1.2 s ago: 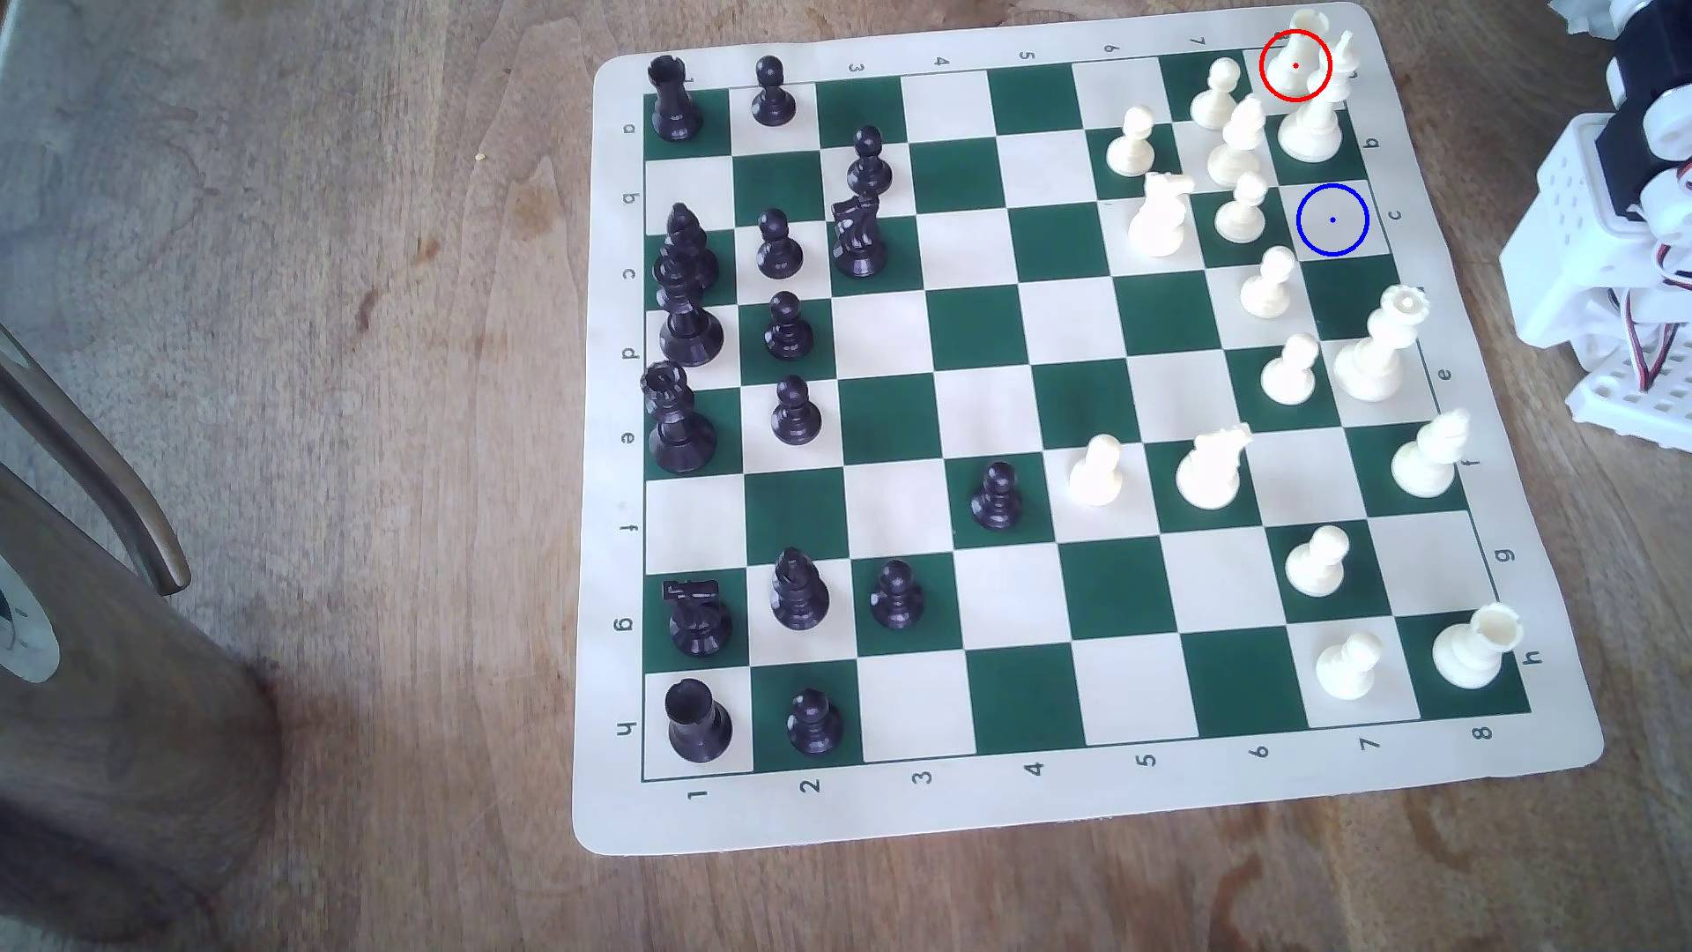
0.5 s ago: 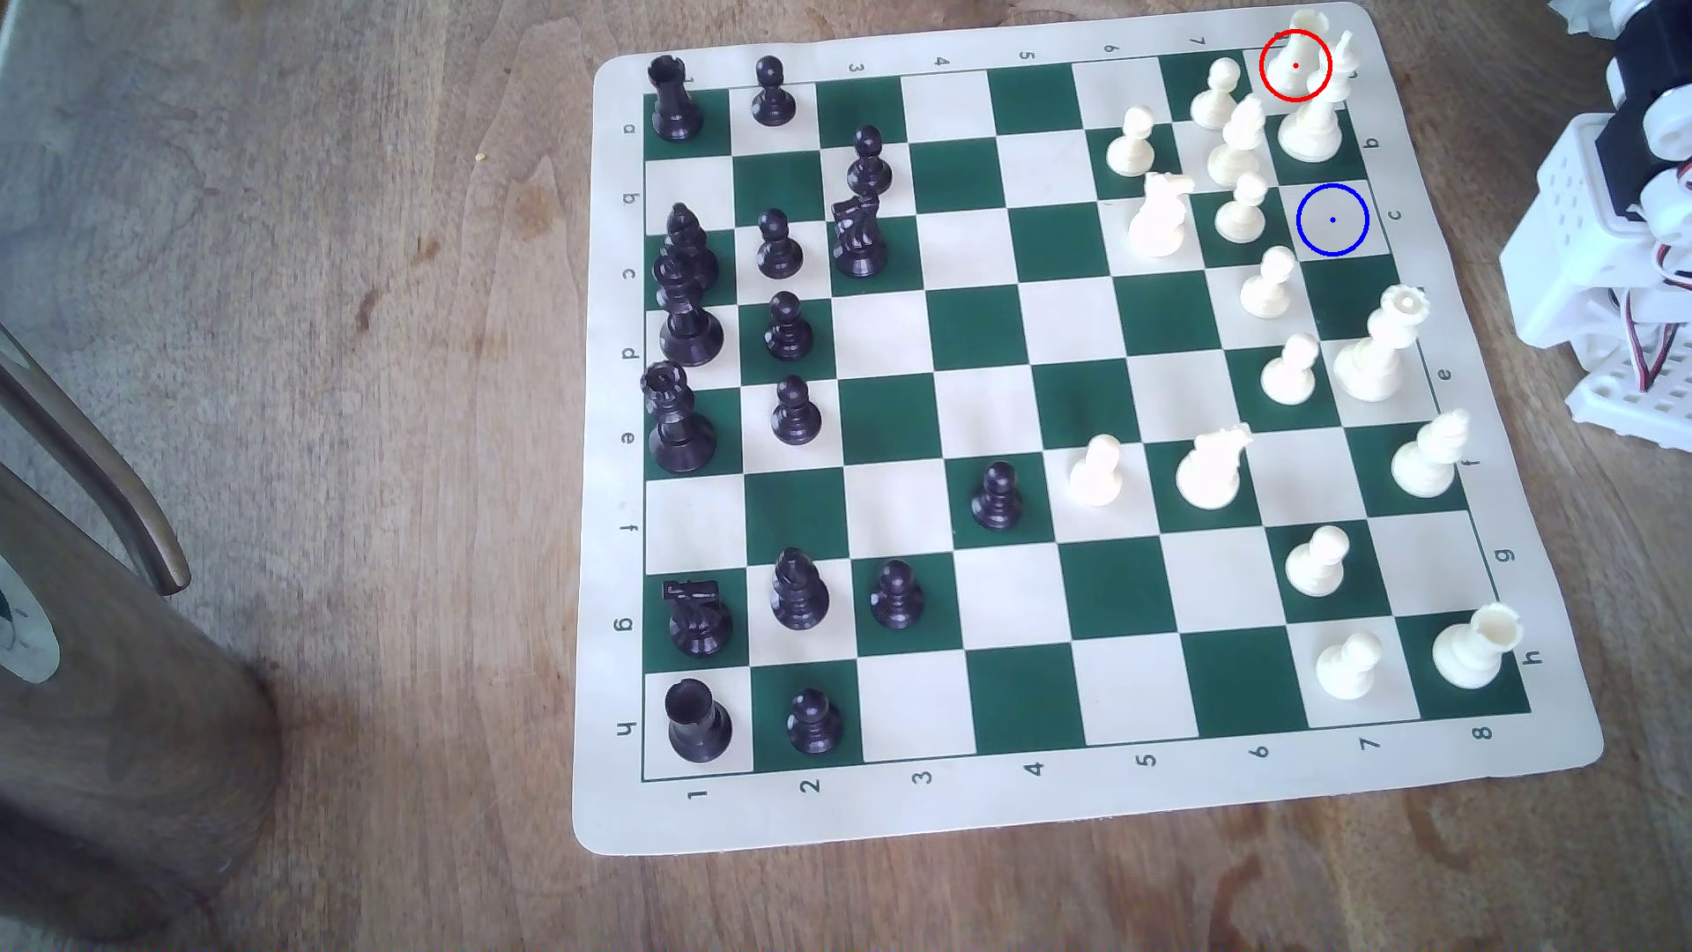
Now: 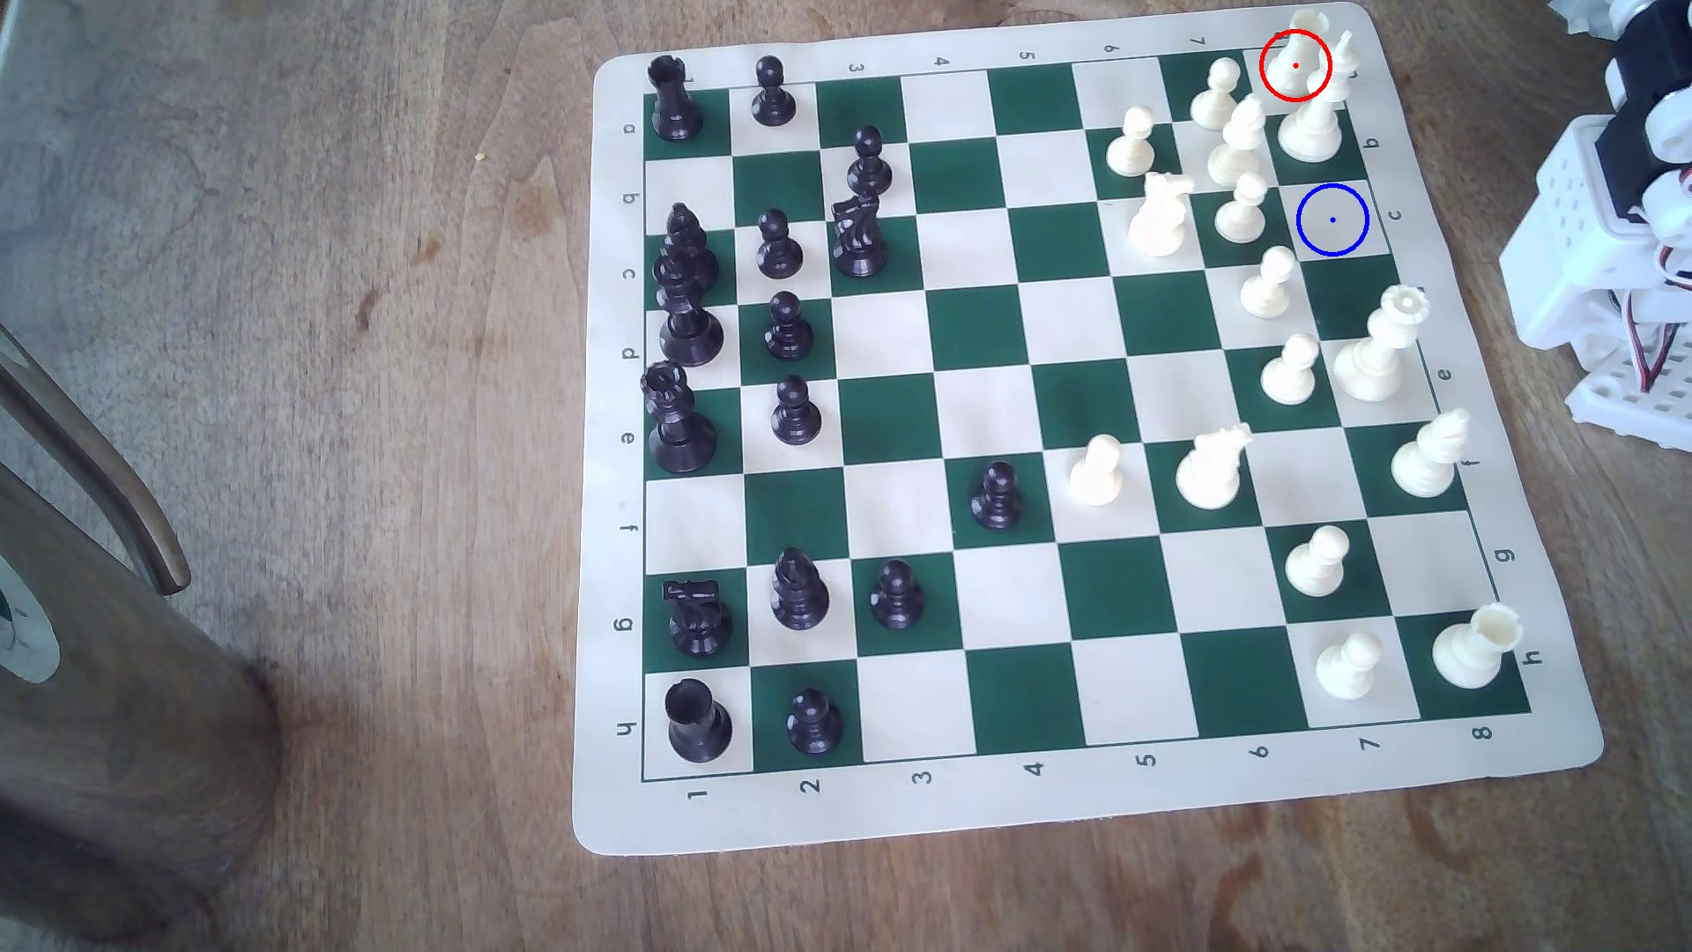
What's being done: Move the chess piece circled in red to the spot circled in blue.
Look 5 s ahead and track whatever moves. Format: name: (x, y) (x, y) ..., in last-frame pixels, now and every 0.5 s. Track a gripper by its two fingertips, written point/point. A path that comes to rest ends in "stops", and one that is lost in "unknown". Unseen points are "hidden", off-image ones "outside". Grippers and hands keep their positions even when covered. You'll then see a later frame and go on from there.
white chess rook: (1295, 58) (1295, 58) (1295, 58) (1295, 58) (1295, 58) (1307, 49) (1318, 39) (1313, 33) hidden (1412, 79) (1389, 121)
gripper: outside outside outside outside (1281, 13)/outside (1294, 39)/(1316, 23) (1295, 52)/(1314, 37) (1302, 48)/(1313, 40) outside (1408, 45)/(1416, 34) (1362, 167)/(1369, 156)

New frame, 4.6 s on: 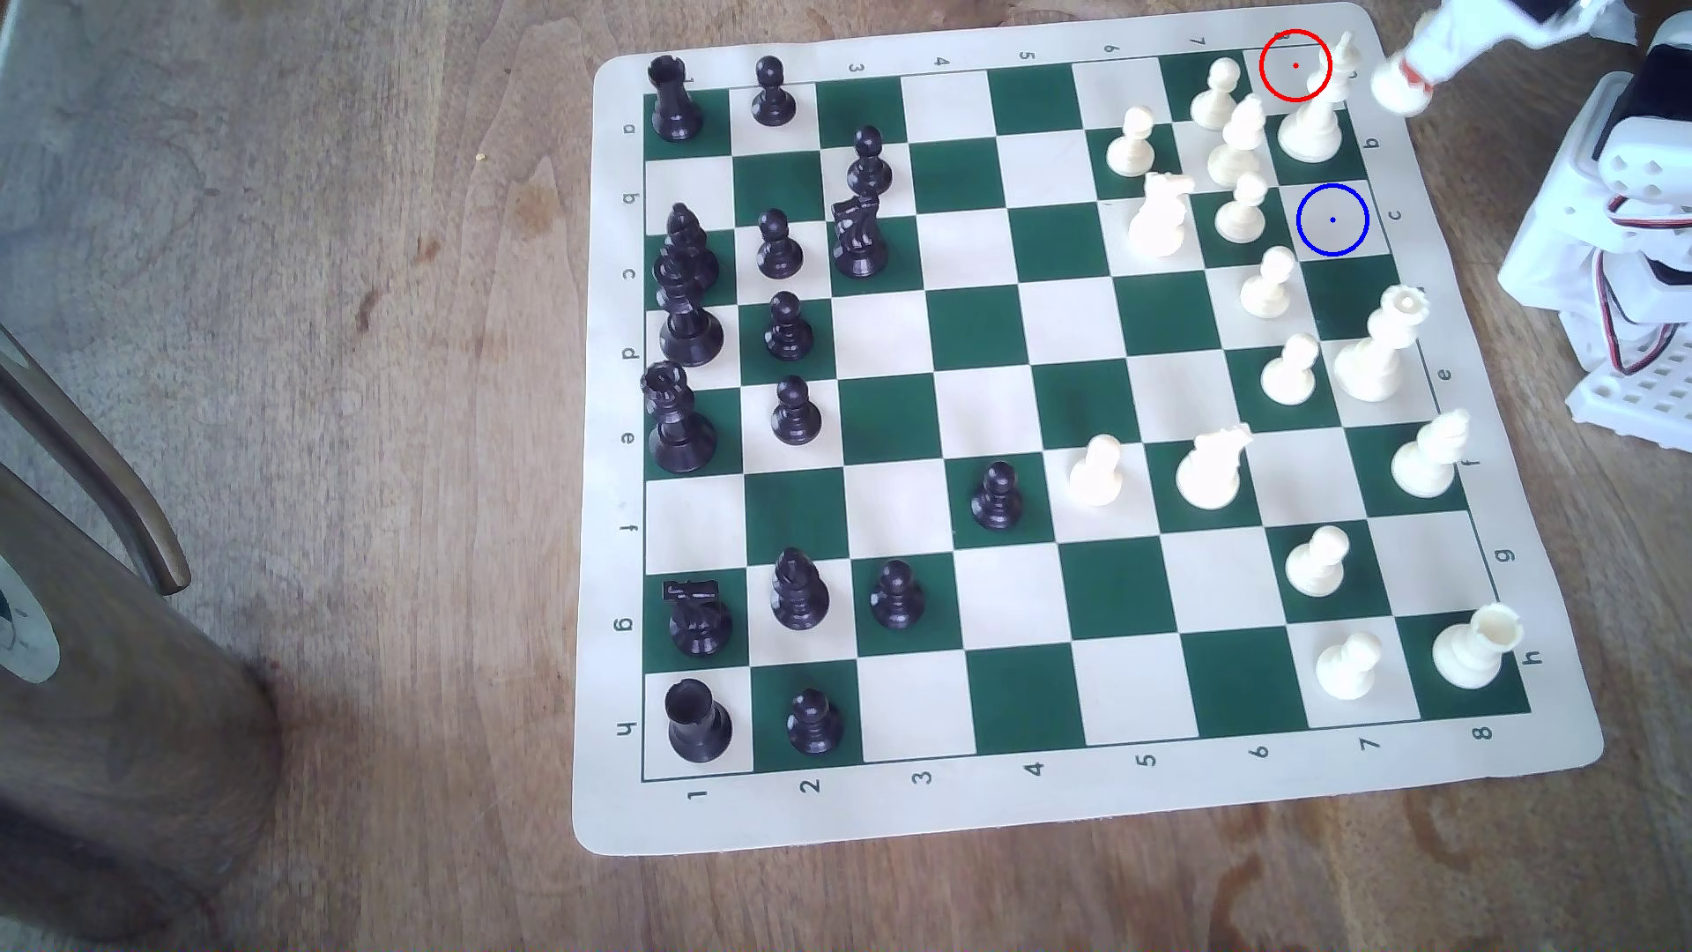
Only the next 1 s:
white chess rook: (1412, 79) (1383, 131) (1354, 183)
gripper: (1413, 96)/(1420, 84) (1359, 179)/(1366, 167) (1337, 211)/(1343, 200)

